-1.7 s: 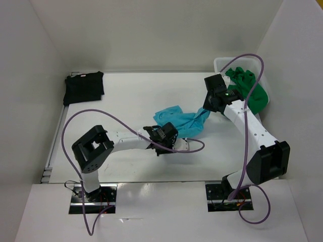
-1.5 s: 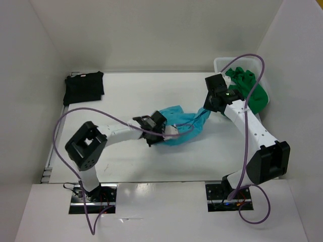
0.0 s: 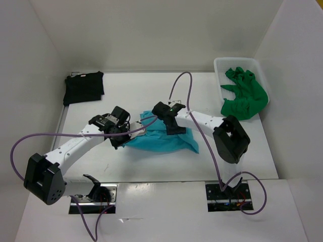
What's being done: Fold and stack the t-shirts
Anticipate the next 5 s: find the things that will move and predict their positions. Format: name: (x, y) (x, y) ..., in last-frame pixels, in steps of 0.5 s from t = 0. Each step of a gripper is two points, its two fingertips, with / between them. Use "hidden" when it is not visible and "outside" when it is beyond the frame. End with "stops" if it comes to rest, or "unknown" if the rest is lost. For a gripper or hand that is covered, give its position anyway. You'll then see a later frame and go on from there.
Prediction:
turquoise t-shirt: (161, 135) (161, 135) (161, 132) (161, 118) (161, 105) (160, 123) (158, 130) (157, 128) stops
robot's left gripper: (122, 145)/(122, 145) (121, 145)/(121, 145) (120, 143)/(120, 143) (79, 30)/(79, 30) (103, 100)/(103, 100) (100, 141)/(100, 141) (94, 139)/(94, 139) (96, 136)/(96, 136) (96, 127)/(96, 127) (94, 132)/(99, 134) (86, 134)/(94, 137)
robot's right gripper: (175, 133)/(183, 132) (176, 132)/(184, 131) (181, 131)/(181, 131) (252, 36)/(252, 36) (222, 99)/(222, 99) (197, 135)/(197, 135) (200, 132)/(200, 132) (203, 127)/(203, 127) (205, 127)/(205, 127) (197, 111)/(207, 113) (203, 141)/(209, 145)

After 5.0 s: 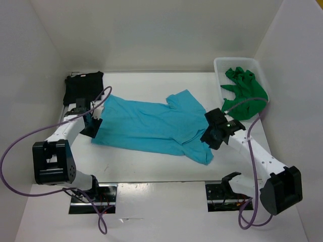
robot's left gripper: (86, 134)/(94, 137) (93, 138)/(101, 142) (96, 140)/(96, 140) (90, 142)/(95, 144) (114, 98)/(122, 107) (177, 130)/(177, 141) (182, 137)/(181, 146) (182, 137)/(182, 144) (185, 133)/(185, 140) (182, 140)/(182, 142) (183, 138)/(183, 138)
robot's right gripper: (203, 141)/(209, 146) (205, 155)/(209, 160) (207, 152)/(207, 152) (209, 143)/(212, 146) (214, 135)/(220, 142) (218, 143)/(222, 150) stops

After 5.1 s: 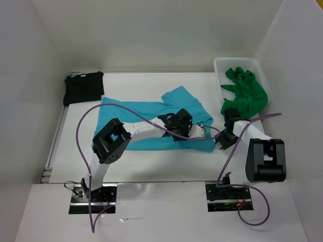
robot's left gripper: (183, 135)/(183, 139) (182, 136)/(182, 137) (180, 132)/(180, 132) (172, 123)/(172, 123) (160, 115)/(167, 123) (96, 125)/(107, 131) (82, 141)/(93, 146) (88, 143)/(90, 144) (88, 144)/(88, 144) (81, 148)/(81, 148) (90, 143)/(97, 145)
robot's right gripper: (217, 143)/(221, 148) (217, 143)/(221, 148) (217, 143)/(221, 148) (217, 143)/(221, 148) (215, 139)/(218, 144) (212, 149)/(212, 149) (217, 148)/(218, 150) (213, 149)/(215, 153) (205, 126)/(215, 131) (198, 137)/(210, 139) (200, 145)/(213, 148)

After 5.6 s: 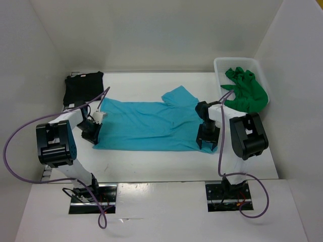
turquoise t-shirt: (156, 124) (156, 124) (156, 124) (156, 124) (156, 124) (156, 124) (156, 124) (156, 124) (156, 124) (156, 124) (154, 131)
robot's left gripper: (97, 144)/(97, 144) (97, 144)/(97, 144) (97, 144)/(97, 144) (97, 144)/(97, 144) (97, 144)/(97, 144) (97, 144)/(97, 144) (97, 144)/(97, 144) (97, 144)/(97, 144) (97, 144)/(97, 144) (97, 144)/(97, 144) (91, 154)/(91, 154)
robot's right gripper: (202, 148)/(212, 150) (208, 147)/(208, 147) (212, 140)/(212, 140) (208, 139)/(216, 140) (210, 133)/(222, 138) (210, 144)/(219, 152) (219, 146)/(219, 146) (221, 131)/(229, 142) (209, 142)/(217, 153) (212, 147)/(212, 147) (213, 149)/(213, 149)

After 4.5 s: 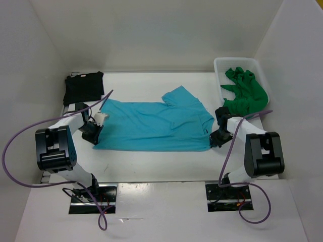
turquoise t-shirt: (156, 124) (154, 131) (152, 135) (152, 135) (152, 135) (152, 135) (152, 135) (151, 135) (150, 136) stops
robot's left gripper: (97, 145)/(97, 145) (91, 154)/(91, 154) (85, 156)/(86, 158) (66, 137)/(72, 140) (87, 109)/(96, 111) (89, 108)/(100, 109) (93, 110)/(104, 111) (99, 114)/(99, 114) (99, 115)/(99, 115) (89, 108)/(99, 111) (91, 114)/(100, 115)
robot's right gripper: (212, 147)/(212, 147) (212, 149)/(212, 149) (206, 148)/(215, 159) (194, 107)/(207, 118) (172, 87)/(184, 90) (171, 94)/(176, 94) (171, 96)/(171, 96) (174, 95)/(174, 95) (181, 107)/(181, 107) (179, 111)/(179, 111) (178, 111)/(178, 111)

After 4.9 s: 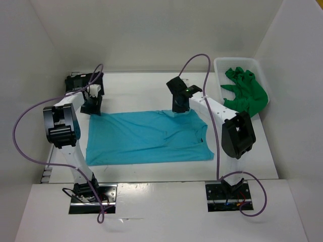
turquoise t-shirt: (149, 137) (149, 137) (149, 141) (149, 143) (149, 143) (149, 144) (149, 144) (149, 144) (149, 144) (149, 144) (148, 139)
robot's left gripper: (92, 114)/(101, 115) (97, 115)/(97, 115) (94, 122)/(94, 122) (95, 123)/(95, 123) (99, 112)/(99, 112) (93, 136)/(99, 143) (94, 136)/(101, 148) (96, 140)/(100, 146) (99, 146)/(102, 150) (97, 130)/(97, 130) (90, 122)/(90, 122)
robot's right gripper: (178, 111)/(178, 111) (177, 111)/(177, 111) (187, 124)/(187, 124) (198, 132)/(198, 132) (191, 122)/(191, 122) (189, 132)/(189, 132) (189, 133)/(189, 133) (189, 133)/(189, 133) (189, 133)/(189, 133) (190, 115)/(190, 115) (196, 110)/(196, 110)

